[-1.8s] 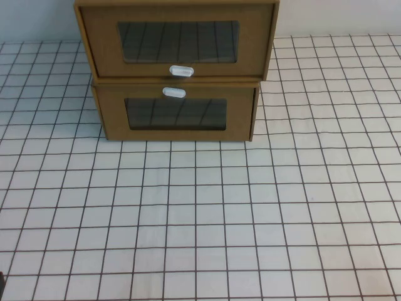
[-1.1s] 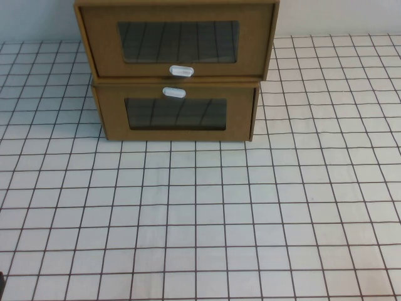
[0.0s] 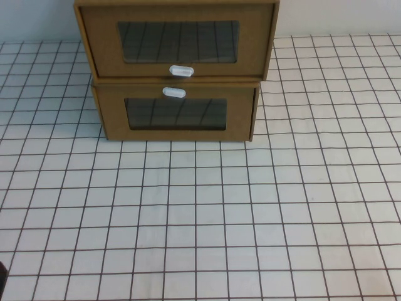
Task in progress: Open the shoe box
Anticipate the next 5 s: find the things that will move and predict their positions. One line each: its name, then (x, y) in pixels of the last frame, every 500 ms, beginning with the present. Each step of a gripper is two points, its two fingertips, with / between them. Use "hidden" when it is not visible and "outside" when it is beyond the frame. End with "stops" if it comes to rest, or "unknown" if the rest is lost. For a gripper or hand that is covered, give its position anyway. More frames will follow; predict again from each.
right gripper: outside outside outside outside outside outside outside outside outside (178, 80)/(172, 98) (182, 72)/(177, 89)

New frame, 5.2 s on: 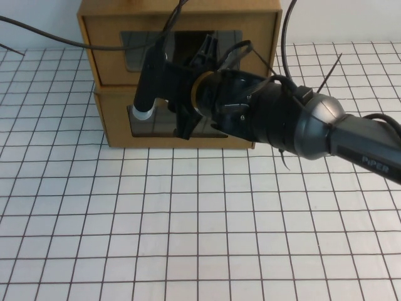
brown cardboard shoe box drawer: (181, 48) (181, 48) (181, 48) (181, 47) (181, 46) (180, 42) (180, 44) (180, 44) (180, 44) (180, 44) (187, 58)
right gripper: (184, 70)/(179, 87) (186, 71)/(180, 88) (184, 71)/(182, 86) (183, 77)/(182, 90) (187, 100)/(186, 113) (187, 93)/(185, 105) (175, 66)/(172, 79) (180, 68)/(179, 80) (180, 70)/(179, 80) (180, 71)/(179, 79) (187, 93)/(187, 100)

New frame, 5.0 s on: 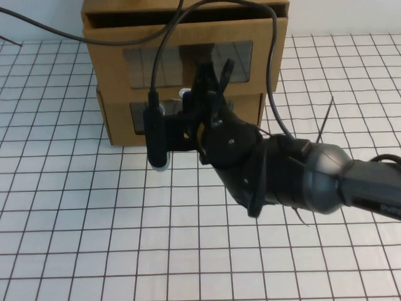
brown cardboard shoe box drawer: (187, 58) (190, 73) (193, 88) (195, 93) stops
right gripper: (187, 93)/(187, 100) (192, 128)/(192, 136) (196, 163)/(196, 171) (210, 186)/(208, 197) (286, 160)/(280, 174) outside outside outside outside outside outside

